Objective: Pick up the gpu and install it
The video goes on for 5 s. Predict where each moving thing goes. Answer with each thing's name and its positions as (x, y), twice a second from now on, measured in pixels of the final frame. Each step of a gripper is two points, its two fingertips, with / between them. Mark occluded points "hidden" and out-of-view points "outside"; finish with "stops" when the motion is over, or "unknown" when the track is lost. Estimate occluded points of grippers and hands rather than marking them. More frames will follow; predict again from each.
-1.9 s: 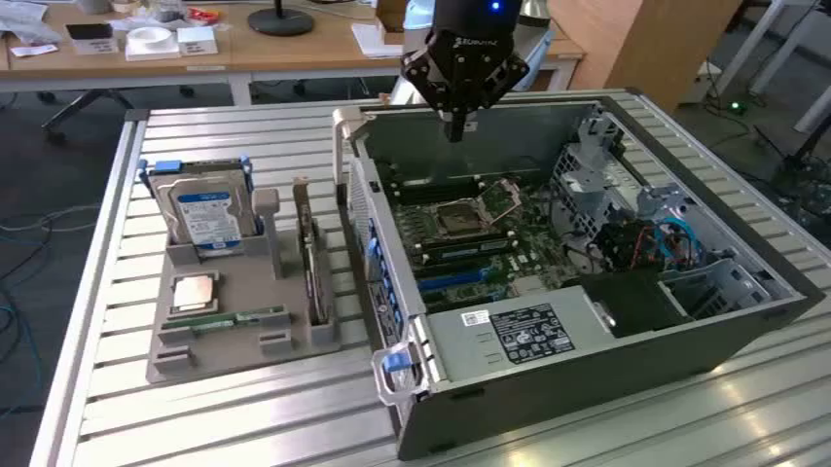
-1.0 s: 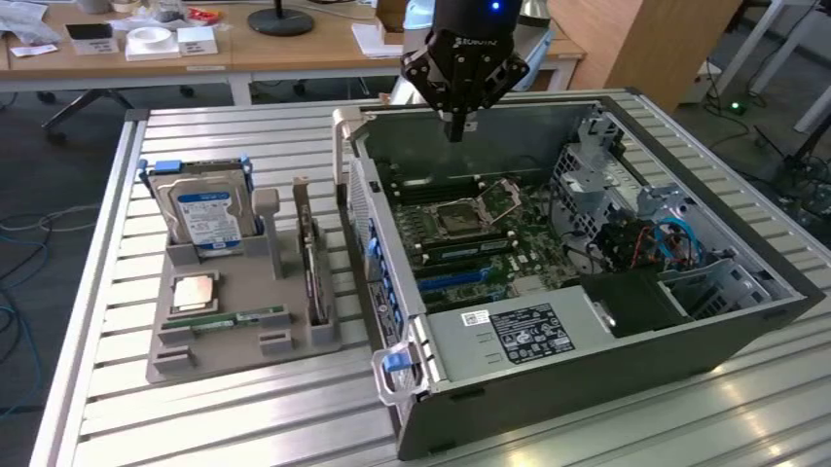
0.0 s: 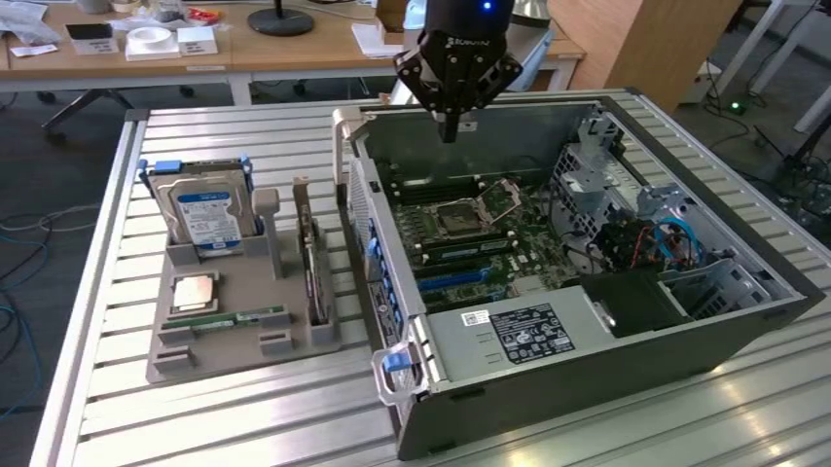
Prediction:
gripper: (445, 138)/(444, 138) (436, 139)/(436, 139) (428, 139)/(427, 139) (420, 140)/(420, 140) (412, 141)/(411, 141) (403, 141)/(402, 141) (394, 142)/(394, 142) (383, 143)/(382, 143) (375, 144)/(374, 144) (368, 144)/(368, 144) (363, 145)/(362, 145)

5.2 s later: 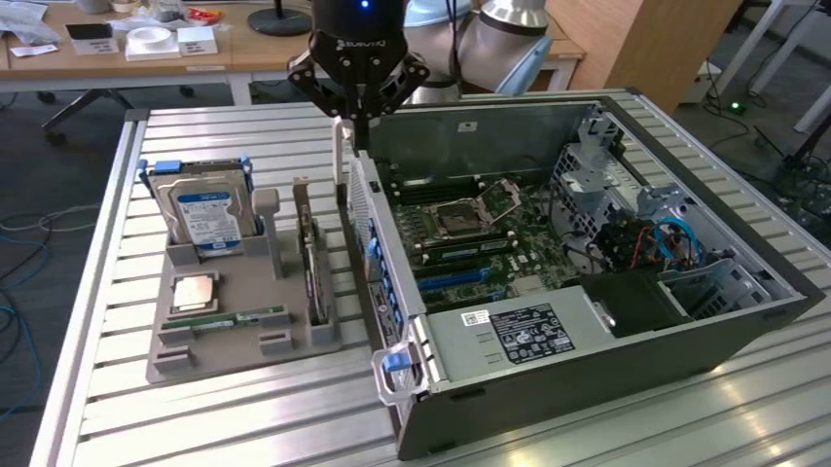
gripper: (360, 145)/(359, 145) (351, 146)/(351, 146) (344, 147)/(344, 147) (332, 148)/(332, 148) (321, 149)/(320, 149) (317, 151)/(316, 151) (316, 152)/(315, 152) (310, 153)/(309, 153) stops

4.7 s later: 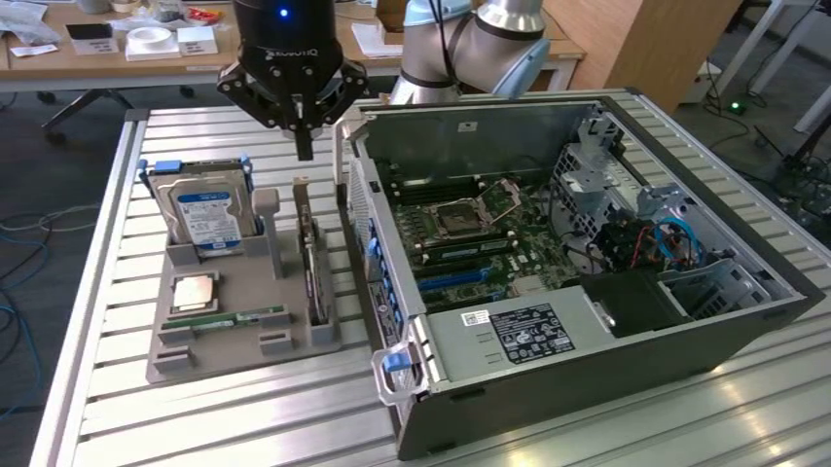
gripper: (305, 155)/(305, 155) (304, 157)/(303, 157) (303, 160)/(302, 160) (303, 164)/(303, 164) (304, 168)/(303, 168) (304, 173)/(303, 173) (302, 177)/(302, 177) stops

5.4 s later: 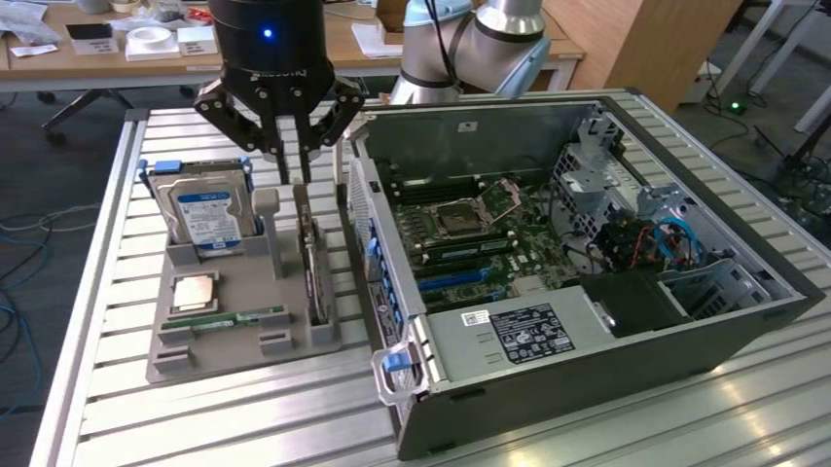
gripper: (299, 178)/(293, 178) (309, 177)/(282, 179) (312, 177)/(279, 179) (313, 180)/(279, 182) (313, 185)/(280, 187) (314, 191)/(281, 193) (314, 196)/(282, 198) (314, 202)/(282, 204) (315, 208)/(284, 211) (316, 214)/(285, 216) (316, 220)/(285, 222)

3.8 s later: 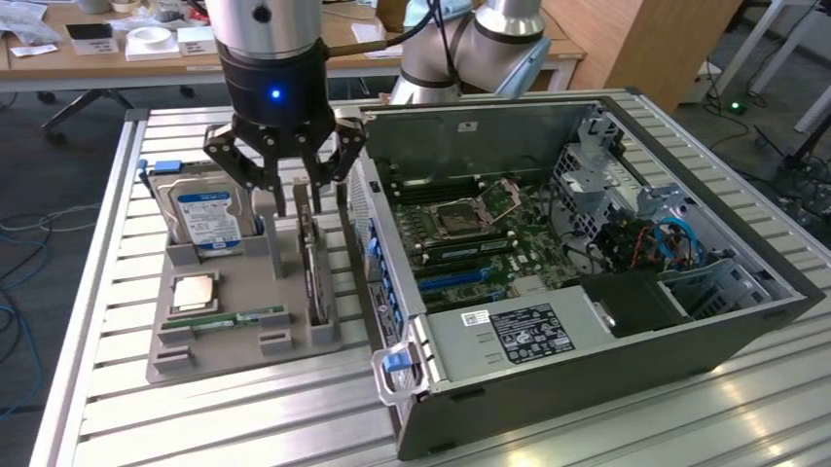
gripper: (315, 206)/(283, 209) (315, 212)/(284, 214) (316, 218)/(285, 220) (316, 223)/(286, 225) (317, 226)/(287, 229) (317, 229)/(287, 232) (317, 234)/(288, 236) (317, 237)/(288, 240) (318, 238)/(289, 241) (318, 241)/(289, 244) (318, 245)/(290, 248)

